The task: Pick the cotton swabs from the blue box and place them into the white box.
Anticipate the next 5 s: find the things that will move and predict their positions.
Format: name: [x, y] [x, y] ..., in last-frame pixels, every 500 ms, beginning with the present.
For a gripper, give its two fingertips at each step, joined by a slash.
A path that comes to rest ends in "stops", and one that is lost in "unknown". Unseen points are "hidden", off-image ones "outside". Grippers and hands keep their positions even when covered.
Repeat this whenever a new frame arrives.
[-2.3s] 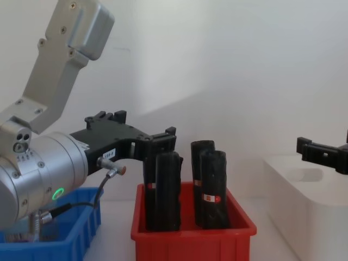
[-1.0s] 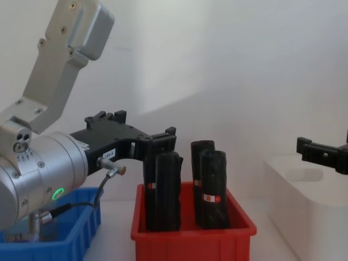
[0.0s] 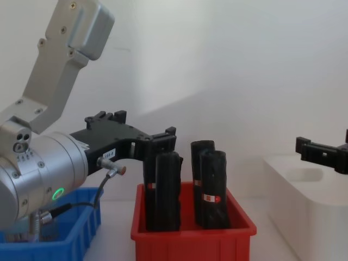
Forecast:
black garbage bag roll: [214, 189] [214, 189] [214, 189] [214, 189] [214, 189] [214, 189] [214, 189] [213, 189] [210, 189] [214, 179] [240, 133]
right gripper: [299, 145]/[347, 136] [280, 162]/[327, 152] [259, 174]/[303, 164] [239, 170]/[282, 159] [216, 176]/[260, 164] [206, 182]/[246, 171] [195, 186]/[233, 175] [190, 185]/[223, 176] [191, 183]/[217, 175] [197, 172]/[218, 166] [222, 121]/[243, 117]

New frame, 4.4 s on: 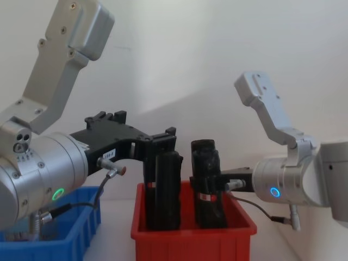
black garbage bag roll: [209, 189] [235, 142] [260, 96] hidden hidden hidden hidden hidden hidden hidden hidden
left gripper: [172, 133]/[122, 116] [172, 133]/[122, 116] [172, 133]/[122, 116] [172, 133]/[122, 116] [172, 133]/[122, 116] [172, 133]/[122, 116] [172, 133]/[122, 116] [172, 133]/[122, 116] [172, 133]/[122, 116] [149, 137]/[100, 121] [126, 141]/[78, 126]
right gripper: [192, 182]/[213, 176] [217, 131]/[238, 127] [241, 80]/[263, 78] [275, 88]/[291, 85] [311, 112]/[319, 106] [347, 135]/[347, 127] [335, 135]/[347, 128] [323, 136]/[347, 128] [310, 136]/[347, 128] stops

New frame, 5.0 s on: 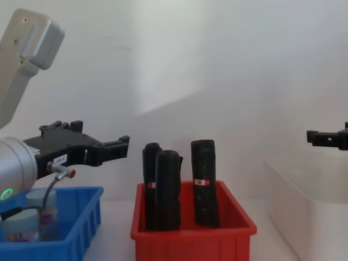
left gripper: [126, 141]/[78, 126] [97, 155]/[51, 140] [72, 169]/[26, 153] [57, 183]/[13, 166] [48, 199]/[6, 182] [44, 211]/[3, 194] [43, 218]/[3, 201] [42, 225]/[3, 207] [41, 231]/[3, 214] [38, 230]/[5, 219] [38, 230]/[5, 220]

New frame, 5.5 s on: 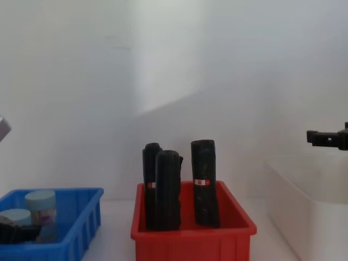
cotton swab jar with light blue lid: [15, 235] [29, 216] [46, 176] [64, 136] [86, 107] [115, 96] [139, 91] [154, 92] [160, 90] [166, 89] [174, 91]
left gripper: [38, 230]/[5, 220] [53, 206]/[16, 195] [69, 163]/[34, 155] [86, 119]/[52, 115] [108, 87]/[75, 86] [136, 75]/[105, 75] [161, 71]/[131, 72] [177, 72]/[147, 73] [184, 70]/[154, 71] [190, 69]/[161, 70] [198, 71]/[169, 72]
right gripper: [310, 136]/[347, 128] [310, 136]/[347, 128] [305, 135]/[342, 126] [299, 134]/[336, 123] [288, 133]/[322, 121] [269, 131]/[298, 117] [246, 128]/[272, 112] [217, 129]/[239, 110] [204, 134]/[224, 113] [199, 135]/[218, 113] [193, 134]/[211, 112]

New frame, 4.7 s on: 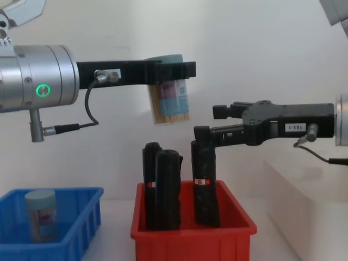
cotton swab jar with light blue lid: [168, 89] [177, 93] [186, 96] [190, 101] [190, 101] [190, 101] [189, 100] [199, 102] [232, 108] hidden hidden
left gripper: [192, 69]/[163, 70] [202, 73]/[172, 73] [212, 76]/[181, 76] [215, 80]/[185, 79] [216, 81]/[185, 79] [216, 81]/[185, 79] [220, 81]/[179, 78] stops
right gripper: [197, 134]/[216, 112] [190, 134]/[208, 113] [183, 134]/[201, 113] [177, 128]/[195, 108] [175, 124]/[193, 107] [176, 121]/[191, 108] [175, 121]/[191, 108] [186, 123]/[202, 109] [216, 126]/[235, 111] outside outside

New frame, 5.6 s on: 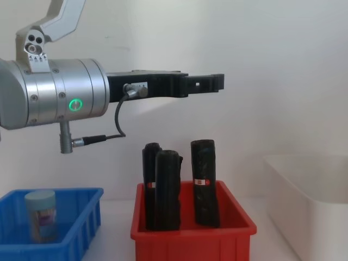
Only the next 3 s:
right gripper: outside outside [345, 153]/[347, 139] [327, 152]/[347, 136] [319, 151]/[347, 134] [316, 150]/[347, 132] [315, 150]/[346, 132]

